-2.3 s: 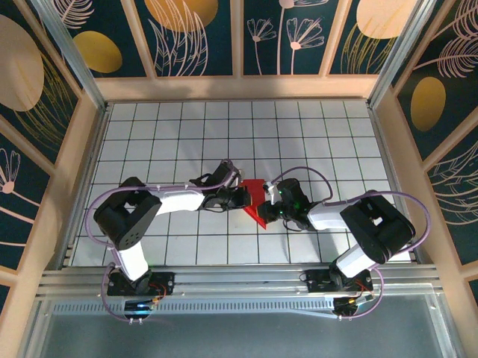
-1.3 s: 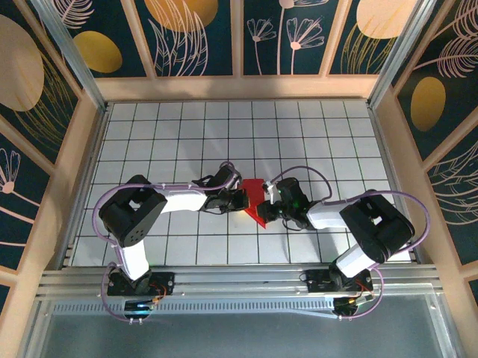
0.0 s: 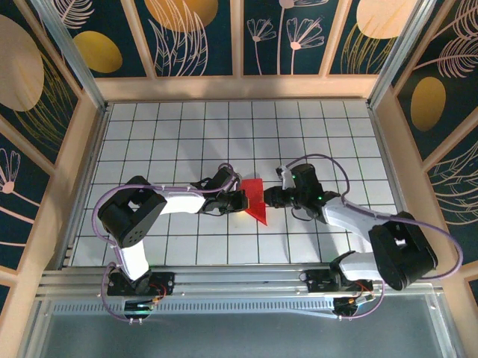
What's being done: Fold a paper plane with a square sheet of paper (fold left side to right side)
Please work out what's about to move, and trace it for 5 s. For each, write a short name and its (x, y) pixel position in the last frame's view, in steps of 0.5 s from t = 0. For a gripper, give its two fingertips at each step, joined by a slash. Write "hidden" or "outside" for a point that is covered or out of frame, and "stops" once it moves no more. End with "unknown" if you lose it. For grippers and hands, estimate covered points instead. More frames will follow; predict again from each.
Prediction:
robot's left gripper: (245, 206)/(246, 205) (245, 205)/(246, 205) (245, 205)/(246, 205) (245, 205)/(246, 205) (245, 205)/(246, 205) (246, 200)/(247, 200) (254, 210)/(255, 210) (256, 211)/(256, 211) (254, 212)/(254, 212) (252, 212)/(252, 212) (247, 209)/(248, 209)
robot's right gripper: (263, 196)/(267, 196) (261, 217)/(262, 217) (261, 220)/(261, 220) (260, 224)/(261, 224) stops

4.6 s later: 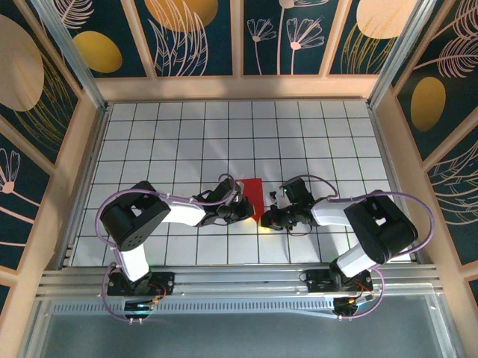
robot's left gripper: (252, 212)/(252, 212) (245, 207)/(245, 207) (234, 199)/(234, 199) (237, 194)/(238, 194) (246, 207)/(247, 207) stops
robot's right gripper: (260, 226)/(260, 226) (260, 226)/(260, 226) (260, 226)/(260, 226) (260, 226)/(260, 226) (260, 225)/(260, 225) (261, 219)/(261, 219) (254, 215)/(254, 215) (251, 213)/(251, 213) (253, 215)/(253, 215) (266, 223)/(266, 223) (276, 221)/(276, 221)

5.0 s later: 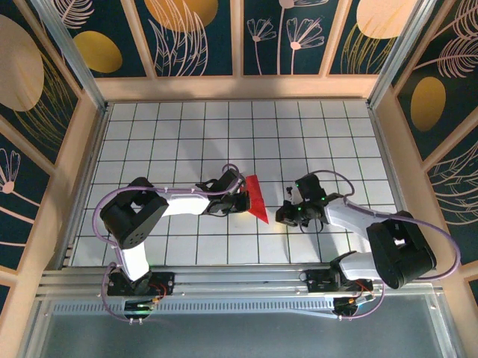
robot's left gripper: (247, 205)/(247, 205) (233, 180)/(241, 177) (219, 190)/(227, 186) (219, 190)/(228, 186) (224, 188)/(233, 183) (231, 191)/(239, 185) (237, 191)/(243, 187) (241, 186)/(242, 186) stops
robot's right gripper: (276, 220)/(277, 220) (267, 194)/(276, 194) (259, 200)/(265, 200) (260, 199)/(262, 199) (261, 194)/(261, 193) (263, 193)/(263, 193) (263, 193)/(263, 193) (266, 191)/(273, 191) (261, 201)/(269, 199) (255, 214)/(264, 211) (258, 211)/(264, 209)

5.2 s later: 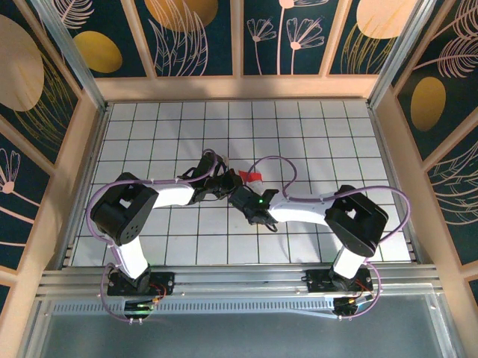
robot's left gripper: (243, 184)/(243, 184) (237, 185)/(242, 181) (217, 182)/(224, 178) (224, 196)/(231, 193) (232, 199)/(239, 196) (237, 199)/(243, 196) (238, 199)/(246, 195) stops
robot's right gripper: (259, 211)/(263, 209) (261, 212)/(261, 212) (259, 210)/(259, 210) (260, 215)/(260, 215) (258, 217)/(258, 217) (259, 217)/(259, 217) (258, 217)/(258, 217) (258, 217)/(258, 217) (258, 218)/(258, 218) (255, 216)/(258, 216) (253, 206)/(259, 205)

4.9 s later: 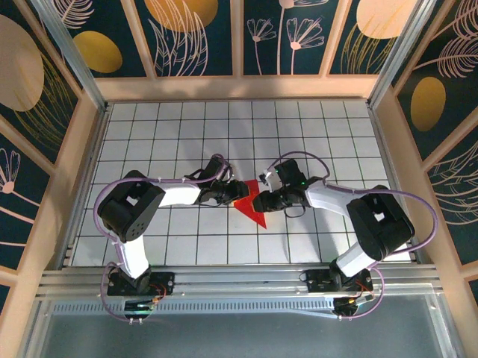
robot's left gripper: (240, 197)/(247, 194) (240, 197)/(247, 194) (240, 197)/(247, 194) (240, 197)/(247, 194) (240, 197)/(247, 194) (239, 197)/(247, 194) (241, 186)/(249, 183) (250, 189)/(250, 189) (248, 193)/(248, 192) stops
robot's right gripper: (253, 208)/(259, 207) (252, 198)/(256, 198) (254, 200)/(254, 200) (260, 200)/(260, 200) (261, 201)/(261, 201) (261, 202)/(261, 202) (261, 202)/(261, 202) (261, 202)/(261, 202) (261, 202)/(261, 202) (260, 202)/(260, 202) (259, 190)/(264, 190)

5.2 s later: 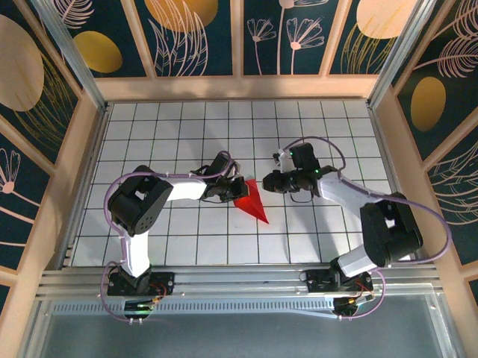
robot's right gripper: (262, 186)/(263, 186) (259, 216)/(259, 216) (259, 218)/(259, 218) (261, 221)/(262, 221) (263, 222)/(263, 222) (263, 223)/(263, 224) (265, 226)/(265, 226) (263, 218)/(264, 218) stops

